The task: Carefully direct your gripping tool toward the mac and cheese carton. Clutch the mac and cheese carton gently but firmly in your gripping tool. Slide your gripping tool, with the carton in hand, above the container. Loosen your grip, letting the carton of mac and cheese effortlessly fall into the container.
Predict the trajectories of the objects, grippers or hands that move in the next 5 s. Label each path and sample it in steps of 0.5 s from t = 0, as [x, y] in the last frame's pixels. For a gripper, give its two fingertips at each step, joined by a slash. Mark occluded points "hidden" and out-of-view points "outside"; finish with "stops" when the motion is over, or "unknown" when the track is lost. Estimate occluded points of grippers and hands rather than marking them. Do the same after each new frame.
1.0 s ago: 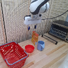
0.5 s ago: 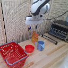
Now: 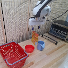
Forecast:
yellow and orange mac and cheese carton: [35, 38] [35, 38] [35, 38] [36, 38] [36, 38] [34, 34] [31, 31] [27, 27] [20, 33] [12, 40] [10, 49]
gripper: [39, 29]/[33, 29] [39, 32]/[34, 32] [40, 36]/[34, 36] [39, 36]/[35, 37] [38, 36]/[37, 36] [37, 31]/[35, 32] [34, 27]/[32, 27] [29, 24]/[27, 24] [22, 28]/[19, 28] [13, 35]/[11, 35] [10, 47]/[7, 47]

